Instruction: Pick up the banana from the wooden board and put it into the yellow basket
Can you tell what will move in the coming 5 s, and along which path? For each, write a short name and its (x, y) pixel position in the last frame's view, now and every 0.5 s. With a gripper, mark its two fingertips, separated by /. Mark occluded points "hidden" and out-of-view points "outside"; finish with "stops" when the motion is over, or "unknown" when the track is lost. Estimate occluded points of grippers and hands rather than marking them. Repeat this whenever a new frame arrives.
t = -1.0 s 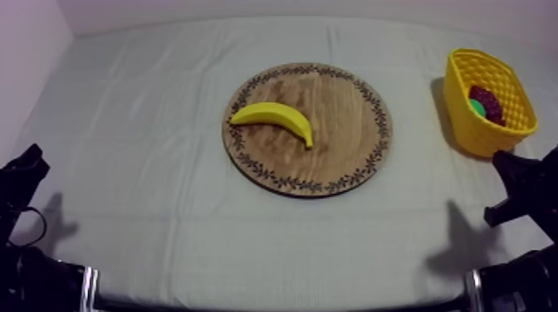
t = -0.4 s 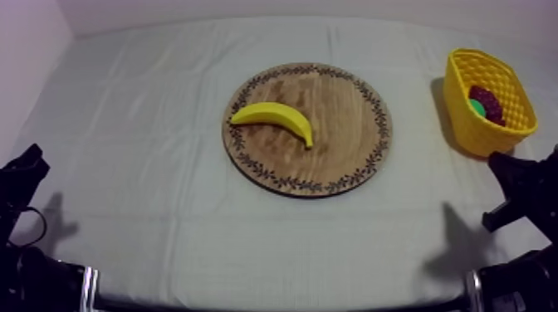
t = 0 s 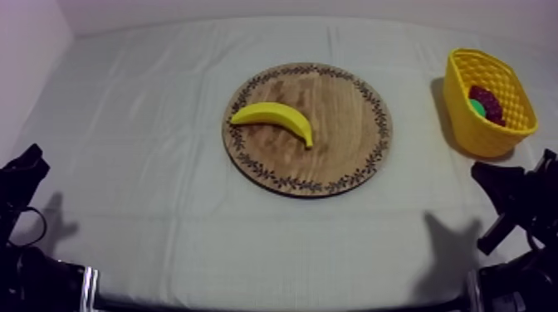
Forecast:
yellow banana: (276, 117) (276, 117) (276, 117) (276, 117) (276, 117) (276, 117) (276, 117) (276, 117) (276, 116) (278, 113) (281, 84)
right gripper: (473, 171)/(477, 162) (464, 175)/(468, 166) (456, 124)/(459, 114) (396, 74)/(396, 65) (319, 69)/(318, 60) (278, 74)/(274, 58) (271, 98)/(266, 71) (272, 120)/(268, 91) (273, 127)/(271, 102) (273, 129)/(273, 104) (278, 102)/(279, 78)

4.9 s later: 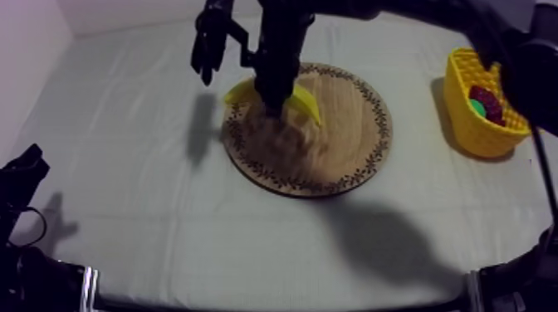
yellow banana: (276, 95) (302, 41) (394, 21) (489, 36) (507, 58) (492, 80) (482, 96) stops
right gripper: (273, 112)/(273, 88) (300, 58)/(303, 36) (386, 30)/(401, 17) (482, 41)/(495, 31) (501, 60)/(514, 51) (487, 82)/(500, 76) (475, 89)/(504, 82) (486, 78)/(512, 71) (500, 74)/(512, 82) (521, 129)/(525, 122) (509, 146)/(514, 139)

